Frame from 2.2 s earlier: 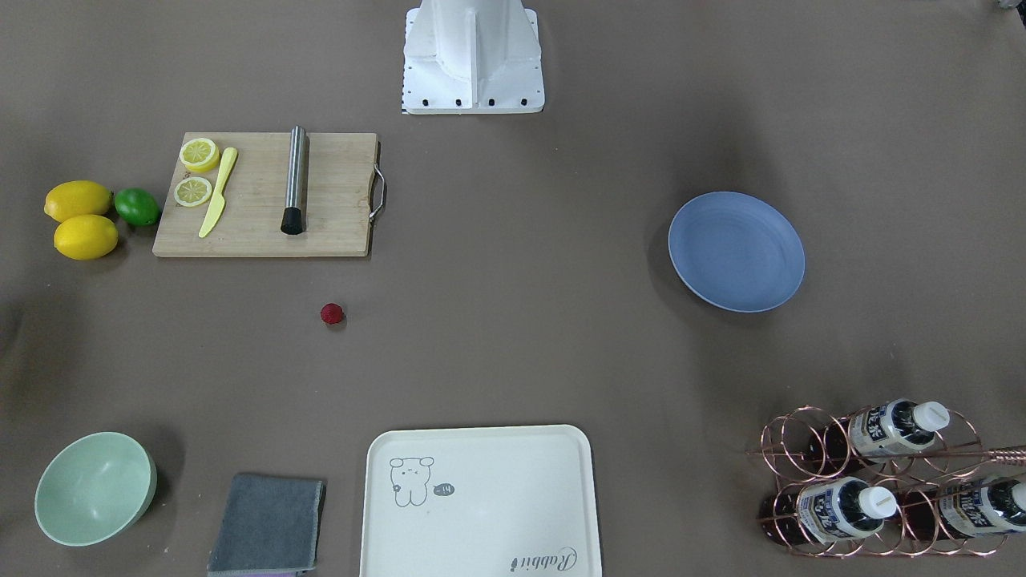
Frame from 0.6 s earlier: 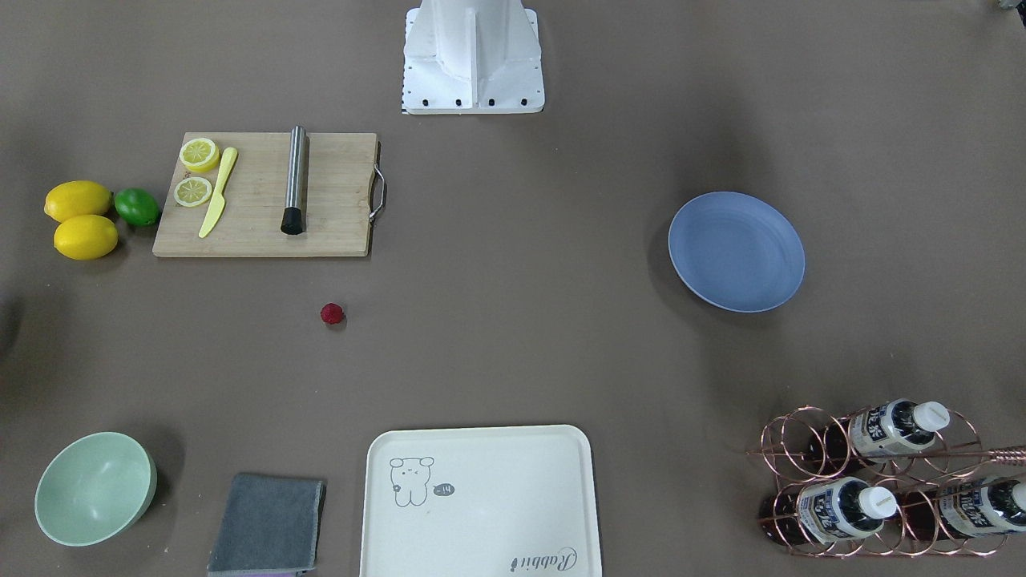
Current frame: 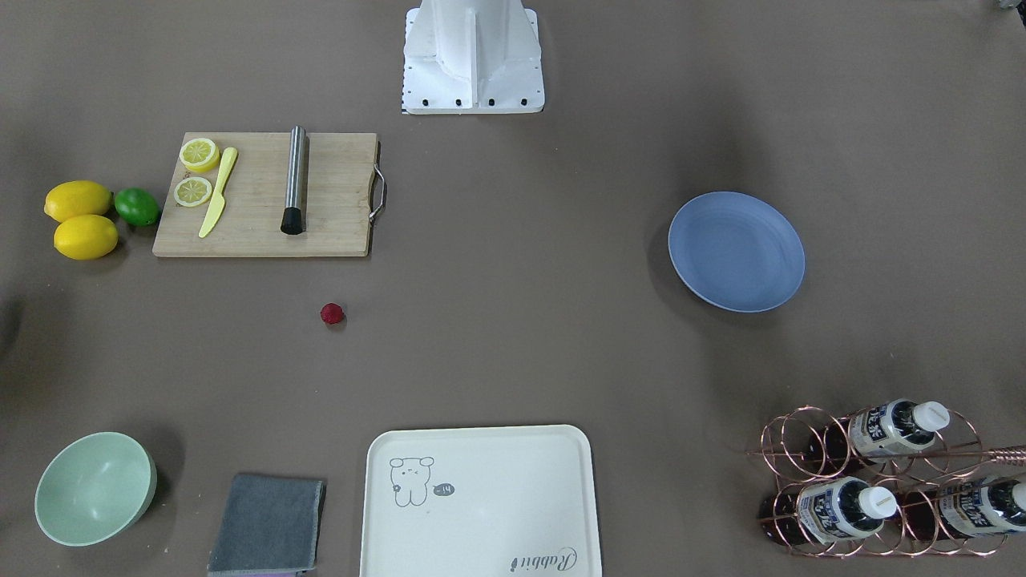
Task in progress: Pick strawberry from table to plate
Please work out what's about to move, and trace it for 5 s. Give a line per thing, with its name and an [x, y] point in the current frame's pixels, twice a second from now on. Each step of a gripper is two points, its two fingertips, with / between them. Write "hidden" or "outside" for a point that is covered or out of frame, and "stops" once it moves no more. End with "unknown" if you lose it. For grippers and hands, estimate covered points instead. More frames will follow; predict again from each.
robot's left gripper: outside outside outside outside outside outside outside outside/[989, 218] [935, 258]/[882, 240] [861, 271]/[815, 256] [815, 275]/[781, 264]
robot's right gripper: outside outside outside outside outside outside outside outside [20, 256]/outside [122, 266]/[55, 272] [138, 267]/[71, 273]

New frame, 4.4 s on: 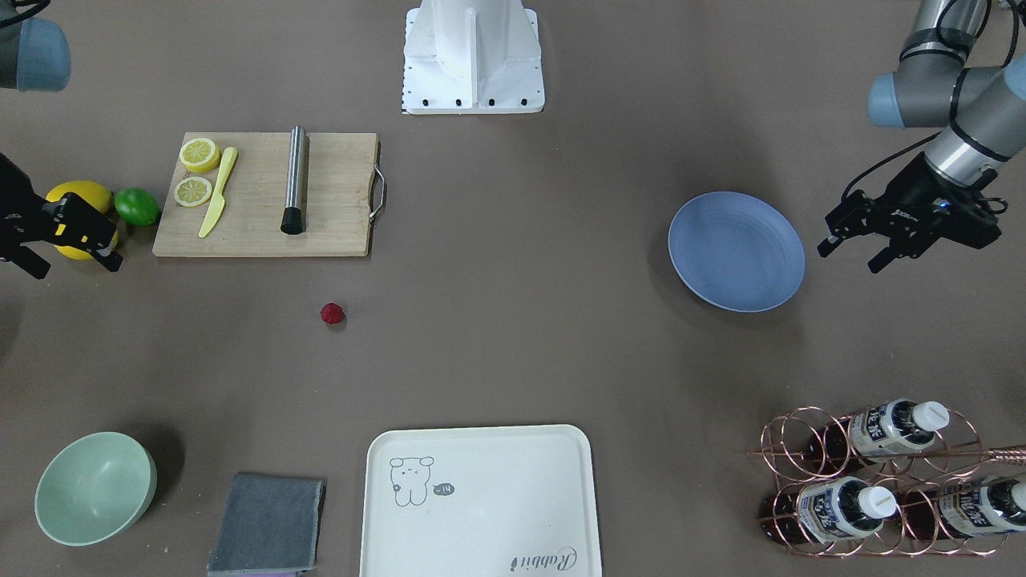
blue plate: [736, 252] [735, 252] [730, 251] [677, 243] [622, 236] [561, 240] [500, 244] [462, 247] stops
robot's left gripper: [870, 268]/[823, 253] [821, 276]/[784, 264] [794, 269]/[783, 266] [774, 243]/[773, 242] [680, 248]/[678, 248] [544, 232]/[542, 232] [530, 240]/[527, 239] [571, 259]/[531, 254] [629, 276]/[576, 266] [705, 300]/[646, 282] [736, 309]/[675, 293]
robot's right gripper: [114, 267]/[47, 273] [138, 266]/[71, 272] [140, 271]/[73, 276] [141, 272]/[74, 277] [157, 273]/[91, 278] [209, 279]/[144, 283] [257, 269]/[195, 273] [292, 262]/[232, 268] [331, 279]/[272, 283] [345, 308]/[287, 311] [352, 310]/[304, 312]

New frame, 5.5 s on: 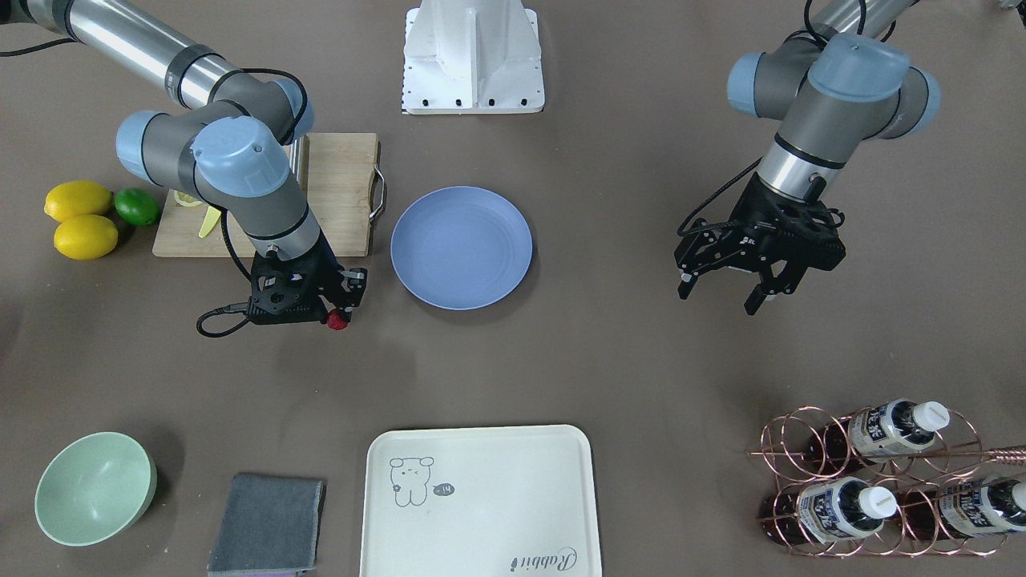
red strawberry: [337, 319] [395, 280] [441, 251] [460, 244] [465, 247] stops
robot's left gripper: [745, 310]/[685, 296] [763, 313]/[702, 299] [820, 308]/[761, 291] [840, 307]/[782, 291] [844, 306]/[786, 291] [884, 302]/[825, 287] outside/[966, 262] outside outside stops
robot's right gripper: [347, 319]/[328, 320] [393, 294]/[372, 296] [457, 245]/[438, 246] [470, 246]/[452, 248] [483, 242]/[440, 246] [436, 225]/[373, 227] [178, 243]/[99, 251] outside outside outside outside

